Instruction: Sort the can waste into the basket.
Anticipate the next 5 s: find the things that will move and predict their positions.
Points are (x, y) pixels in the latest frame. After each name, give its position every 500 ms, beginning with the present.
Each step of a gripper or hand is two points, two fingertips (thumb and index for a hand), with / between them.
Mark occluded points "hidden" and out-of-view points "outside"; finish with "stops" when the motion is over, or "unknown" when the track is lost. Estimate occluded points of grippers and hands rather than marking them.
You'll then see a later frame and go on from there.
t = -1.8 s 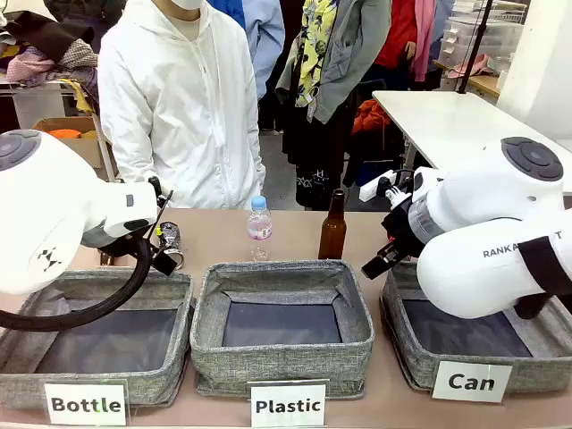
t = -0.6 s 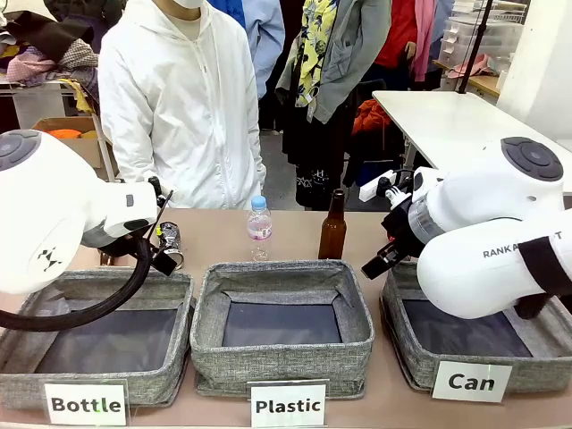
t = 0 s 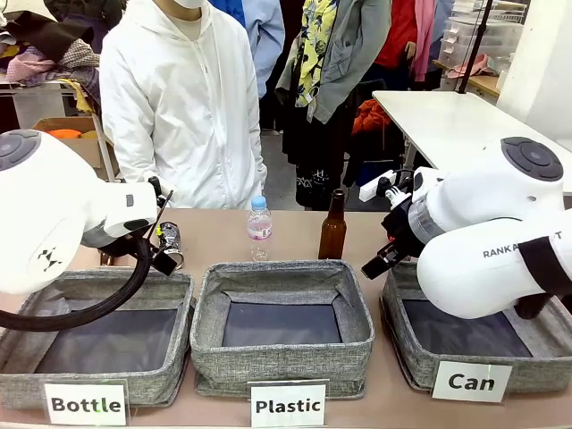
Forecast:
hand on the right: outside outside outside outside outside outside outside outside outside (303, 210)/(314, 212) (386, 201)/(405, 194)
robot's left gripper: (171, 273)/(139, 252) (173, 276)/(141, 256) (177, 274)/(143, 262) (129, 259)/(101, 268) outside outside outside outside (63, 172)/(52, 200) (157, 188)/(126, 199) (174, 198)/(139, 204)
robot's right gripper: (394, 251)/(365, 272) (395, 252)/(365, 273) (403, 256)/(370, 267) (436, 249)/(414, 239) (529, 239)/(526, 208) outside outside stops

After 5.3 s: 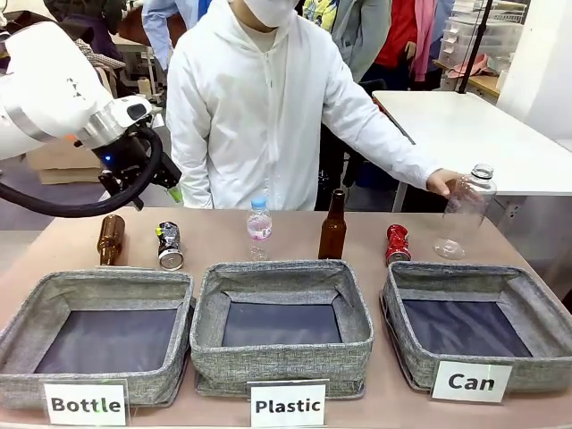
crushed black can: (170, 245) (170, 245) (170, 245) (170, 245) (169, 245) (166, 245) (151, 234) (94, 210) (61, 243) (54, 266) (107, 255)
large clear plastic bottle: (465, 213) (463, 197) (420, 157) (352, 110) (304, 235) (314, 284) (329, 311) (320, 308) stops
hand on the right: (448, 195)/(473, 181) (449, 195)/(484, 179) (407, 152)/(448, 145) (338, 92)/(387, 101) (285, 208)/(332, 220) (287, 248)/(335, 268) (298, 186)/(329, 214) (345, 139)/(363, 134) outside outside outside
robot's left gripper: (179, 201)/(144, 207) (183, 207)/(147, 215) (189, 225)/(153, 236) (189, 241)/(153, 252) (177, 248)/(163, 252) (173, 248)/(165, 251) (169, 233)/(153, 237) (116, 200)/(100, 202) (84, 255)/(76, 249) (75, 272)/(69, 264) (116, 258)/(112, 249)

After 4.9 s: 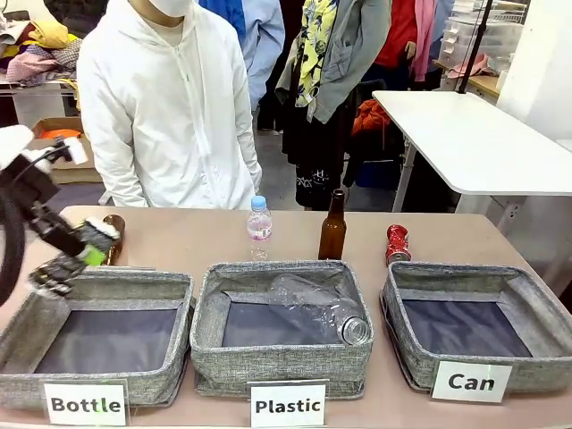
crushed black can: (75, 257) (232, 243) (438, 259) (475, 259) (493, 268) (486, 279) (478, 290) (479, 296) (479, 315) (478, 321) (477, 321)
brown glass bottle: (110, 241) (110, 241) (110, 241) (110, 241) (126, 215) (116, 262) (105, 308) (103, 327) stops
hand on the left: outside outside (154, 181)/(141, 191) (127, 237)/(103, 238) (137, 200)/(109, 215) (128, 241)/(106, 260) (119, 282)/(104, 306) (119, 260)/(107, 281) (209, 190)/(212, 200) (218, 183)/(222, 191) (216, 184)/(221, 192)
robot's left gripper: (94, 264)/(89, 256) (246, 259)/(246, 241) (453, 286)/(450, 263) (492, 279)/(489, 259) (514, 292)/(507, 266) (515, 296)/(505, 255) (516, 296)/(505, 251) (515, 292)/(501, 246) (481, 278)/(466, 234) (386, 216)/(369, 183) (148, 196)/(145, 198)
robot's right gripper: outside outside outside outside outside outside outside outside outside outside (494, 254)/(491, 199)

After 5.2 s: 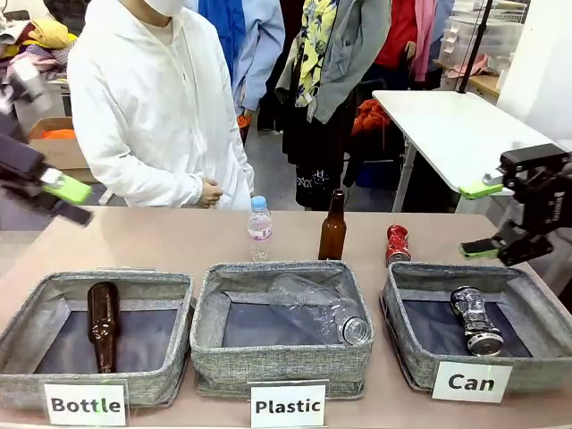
brown glass bottle: (333, 231) (333, 231) (333, 231) (333, 231) (333, 231) (321, 215) (288, 181) (242, 172) (213, 215) (187, 270) (161, 325)
hand on the left: (217, 183)/(223, 192) (222, 187)/(225, 195) (230, 189)/(232, 198) (237, 189)/(237, 199) (233, 188)/(231, 199) (233, 188)/(231, 199) (245, 181)/(248, 194) (242, 163)/(241, 186) (212, 197)/(206, 223) (179, 243)/(166, 271) (145, 289)/(127, 318)
hand on the right: outside outside outside (312, 211)/(327, 219) (316, 239)/(348, 248) (305, 225)/(328, 237) (277, 176)/(283, 199) (246, 161)/(245, 186) (237, 164)/(237, 184) (232, 171)/(234, 185) (228, 178)/(231, 185)
robot's left gripper: (82, 199)/(89, 220) outside/(18, 255) (4, 211)/(26, 255) (1, 211)/(24, 255) (1, 211)/(24, 255) (1, 211)/(24, 255) (1, 211)/(24, 255) (1, 211)/(24, 255) (1, 211)/(24, 255) outside outside
robot's right gripper: (463, 252)/(462, 194) (494, 256)/(504, 200) (487, 261)/(495, 205) (486, 261)/(495, 205) (486, 261)/(495, 205) (482, 263)/(481, 212) (497, 260)/(460, 228) (505, 263)/(464, 234) (480, 229)/(434, 216) (445, 226)/(403, 222) (423, 240)/(385, 239)

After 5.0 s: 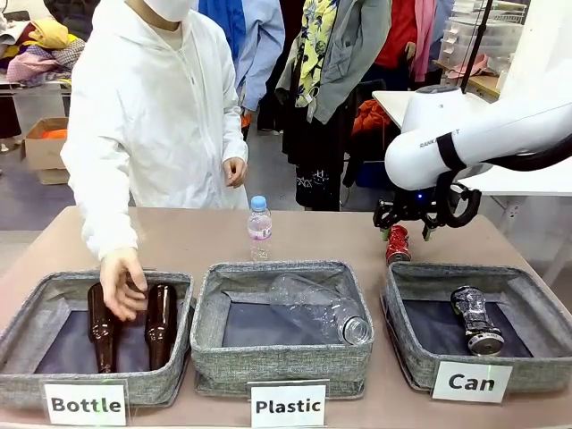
crushed red can: (398, 246) (398, 246) (398, 246) (399, 245) (401, 244) (404, 241) (425, 213) (464, 231) (503, 250) (500, 274) (491, 297)
small water bottle with blue cap: (259, 230) (259, 230) (259, 230) (259, 230) (259, 230) (259, 230) (259, 230) (258, 264) (258, 299) (254, 318) (251, 330)
hand on the left: (145, 289)/(127, 318) (185, 182)/(182, 194) (216, 152)/(224, 161) (221, 153)/(228, 163) (219, 157)/(225, 167) (233, 177)/(239, 187) (250, 221)/(254, 243) (257, 249)/(247, 276) (263, 278)/(241, 310) (253, 224)/(244, 246) (238, 164)/(243, 174)
hand on the right: (228, 178)/(231, 185) (229, 187)/(233, 194) (236, 196)/(241, 204) (239, 198)/(245, 207) (236, 203)/(244, 210) (250, 197)/(255, 206) (251, 195)/(255, 206) (251, 198)/(254, 208) (251, 201)/(254, 210) stops
robot's right gripper: (423, 240)/(385, 239) (420, 246)/(382, 245) (419, 251)/(382, 250) (403, 257)/(397, 257) (399, 257)/(399, 257) (400, 256)/(400, 256) (422, 225)/(422, 225) (487, 261)/(487, 261) (501, 276)/(501, 276) (495, 263)/(511, 287) (492, 258)/(515, 292)

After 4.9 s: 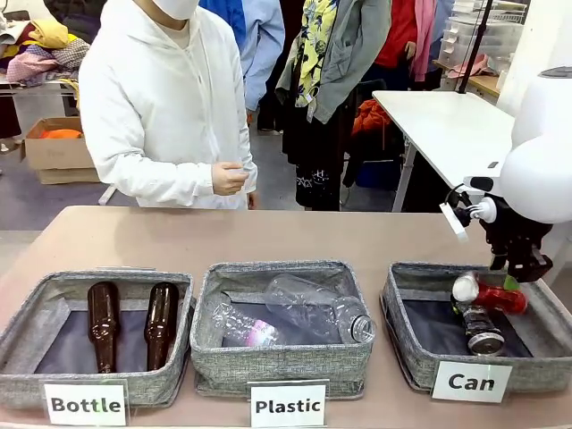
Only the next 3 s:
crushed red can: (489, 294) (499, 307) stops
hand on the left: (242, 165)/(248, 176) (221, 158)/(225, 167) (222, 156)/(228, 166) (218, 159)/(224, 168) (222, 160)/(228, 169) (231, 161)/(237, 169) (228, 162)/(232, 169)
hand on the right: (249, 203)/(253, 211) (247, 202)/(251, 209) (254, 202)/(257, 210) (250, 202)/(253, 210) (252, 204)/(256, 211) (261, 205)/(265, 212) (258, 206)/(262, 213)
robot's right gripper: (495, 264)/(511, 289) (489, 261)/(509, 294) (475, 263)/(487, 273) (461, 227)/(469, 189) (459, 173)/(472, 122) (452, 177)/(465, 126) (455, 176)/(468, 125)

